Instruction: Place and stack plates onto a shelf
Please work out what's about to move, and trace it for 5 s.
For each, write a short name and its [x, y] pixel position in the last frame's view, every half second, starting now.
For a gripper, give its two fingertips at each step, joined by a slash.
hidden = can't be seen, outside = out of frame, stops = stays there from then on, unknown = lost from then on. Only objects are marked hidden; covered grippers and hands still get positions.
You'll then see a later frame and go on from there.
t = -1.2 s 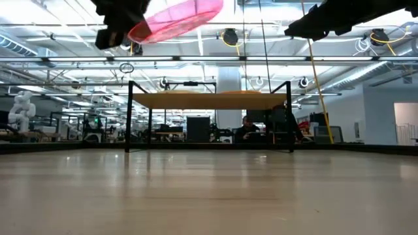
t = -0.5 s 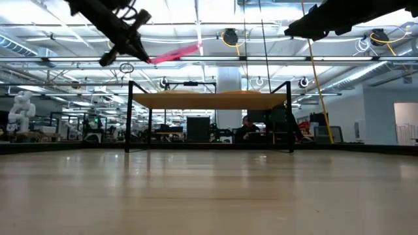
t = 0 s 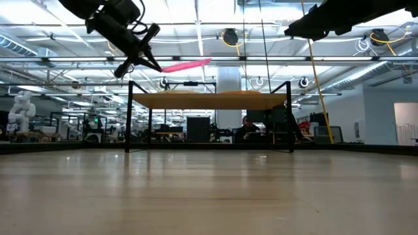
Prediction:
pink translucent plate: [186, 65] [186, 61] [183, 66] [178, 75] [178, 82] [178, 89] [177, 90] [175, 89] [174, 91] stops
robot's left gripper: [162, 71]/[162, 71] [165, 66]/[165, 65] [157, 74]/[157, 74] [158, 81]/[158, 81] [159, 91]/[159, 91] [154, 94]/[154, 94] [152, 95]/[158, 91] [153, 84]/[160, 78] [151, 83]/[158, 77] [151, 82]/[158, 77] [161, 40]/[161, 39]

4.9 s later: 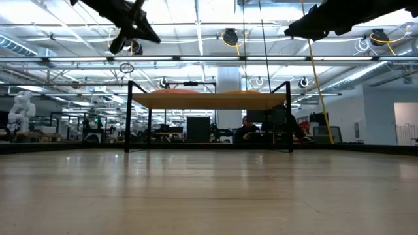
robot's left gripper: [160, 45]/[161, 43] outside outside outside outside [111, 36]/[111, 36] stops
robot's right gripper: [291, 29]/[285, 33] [291, 29]/[285, 33] [291, 29]/[285, 33] outside [347, 9]/[337, 16] [335, 50]/[328, 50] [336, 51]/[328, 54] stops

